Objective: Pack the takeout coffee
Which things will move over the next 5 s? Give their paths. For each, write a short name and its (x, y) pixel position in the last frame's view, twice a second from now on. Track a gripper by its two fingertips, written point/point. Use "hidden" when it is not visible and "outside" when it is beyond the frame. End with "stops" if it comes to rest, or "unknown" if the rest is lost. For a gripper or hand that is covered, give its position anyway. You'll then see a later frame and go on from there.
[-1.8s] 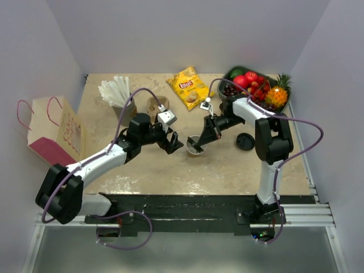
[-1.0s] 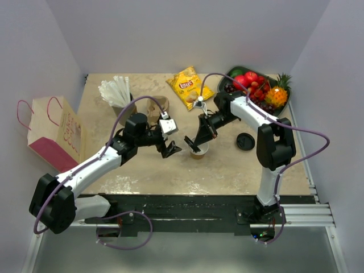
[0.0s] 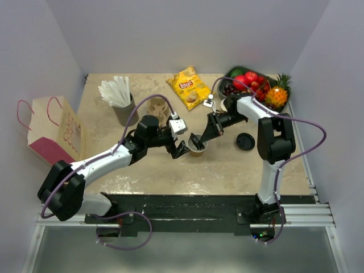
robot's left gripper: (183, 133)/(190, 149) (184, 131)/(191, 147) (184, 130)/(191, 147) (182, 130)/(191, 145) (177, 136)/(188, 148) (174, 136)/(185, 147) (172, 140)/(183, 150) (176, 134)/(186, 145) (180, 127)/(191, 137) (179, 128)/(190, 138) (177, 126)/(188, 135)
robot's right gripper: (200, 141)/(200, 141) (203, 139)/(203, 139) (203, 135)/(203, 135) stops

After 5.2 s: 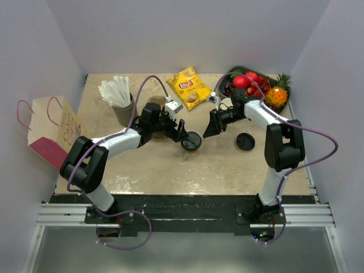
robot's left gripper: (177, 125)/(188, 134) (178, 124)/(189, 133) (179, 124)/(189, 133) (180, 124)/(190, 133) (181, 125)/(191, 134) (180, 126)/(190, 133) (179, 129)/(188, 137) (178, 134)/(187, 142) (178, 134)/(187, 141) (180, 128)/(189, 134) (180, 123)/(189, 129)
robot's right gripper: (203, 136)/(205, 135) (201, 137)/(202, 135) (197, 136)/(199, 134) (195, 137)/(197, 137) (193, 136)/(196, 136) (193, 137)/(196, 135) (191, 136)/(196, 134) (192, 133)/(196, 131) stops

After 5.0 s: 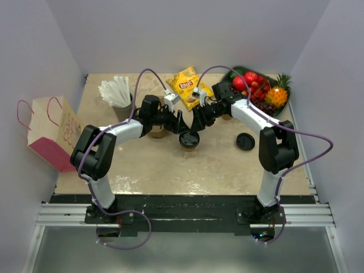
cardboard cup carrier: (159, 118) (162, 118) (165, 118) (167, 118) (165, 118) (163, 117) (159, 114) (155, 112) stops
robot's left gripper: (180, 123)/(189, 129) (181, 122)/(189, 127) (178, 125)/(186, 130) (181, 131)/(188, 133) (175, 128)/(183, 130) (171, 114)/(178, 116) (165, 109)/(173, 112) (174, 116)/(182, 120) (176, 135)/(183, 134) (178, 140)/(184, 137) (179, 140)/(184, 137)
robot's right gripper: (190, 131)/(195, 128) (190, 132)/(195, 129) (190, 134)/(195, 131) (192, 135)/(195, 134) stops

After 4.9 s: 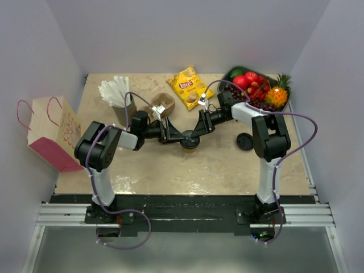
brown paper coffee cup: (190, 143) (190, 144) (188, 147) stops
black cup lid: (190, 139) (190, 140) (188, 145) stops
robot's left gripper: (179, 140)/(184, 137) (179, 140)/(184, 137) (179, 139)/(184, 137) (178, 136)/(184, 135) (171, 138)/(180, 138) (175, 146)/(184, 147) (176, 149)/(185, 150) (177, 149)/(186, 150) (178, 149)/(186, 150) (179, 148)/(186, 149) (181, 142)/(188, 144)
robot's right gripper: (191, 136)/(194, 136) (191, 138)/(194, 138) (195, 146)/(195, 146) (196, 150)/(199, 149) (191, 136)/(197, 136) (185, 135)/(191, 137) (186, 138)/(191, 140) (186, 140)/(191, 142) (187, 140)/(191, 143) (186, 139)/(191, 142) (188, 137)/(192, 139)

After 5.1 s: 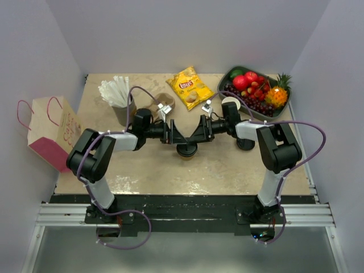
robot's left gripper: (181, 140)/(188, 141) (178, 141)/(185, 139) (178, 141)/(185, 139) (178, 140)/(185, 139) (176, 142)/(183, 142) (178, 146)/(183, 145) (177, 148)/(184, 149) (178, 149)/(184, 150) (180, 145)/(185, 146) (179, 145)/(184, 142) (179, 145)/(184, 142)
robot's right gripper: (189, 140)/(193, 142) (190, 144)/(194, 146) (191, 144)/(194, 147) (191, 143)/(194, 146) (188, 139)/(192, 140) (188, 145)/(193, 146) (188, 146)/(192, 148) (188, 145)/(192, 149) (188, 145)/(191, 147) (191, 148)/(192, 149) (193, 156)/(192, 157)

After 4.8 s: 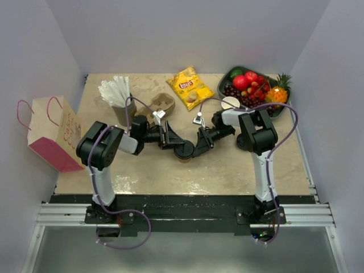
robot's left gripper: (179, 145)/(184, 141) (179, 141)/(185, 138) (173, 133)/(181, 135) (170, 150)/(178, 153) (175, 151)/(183, 153) (178, 152)/(184, 155) (180, 154)/(183, 156) (181, 153)/(184, 155) (178, 138)/(185, 144) (141, 88)/(157, 102) (147, 97)/(161, 105)
robot's right gripper: (193, 155)/(192, 156) (194, 155)/(194, 154) (187, 142)/(192, 141) (182, 142)/(185, 142) (182, 145)/(186, 146) (184, 146)/(187, 148) (185, 148)/(188, 150) (186, 148)/(188, 150) (189, 138)/(192, 133) (200, 118)/(209, 107) (207, 111)/(216, 101)

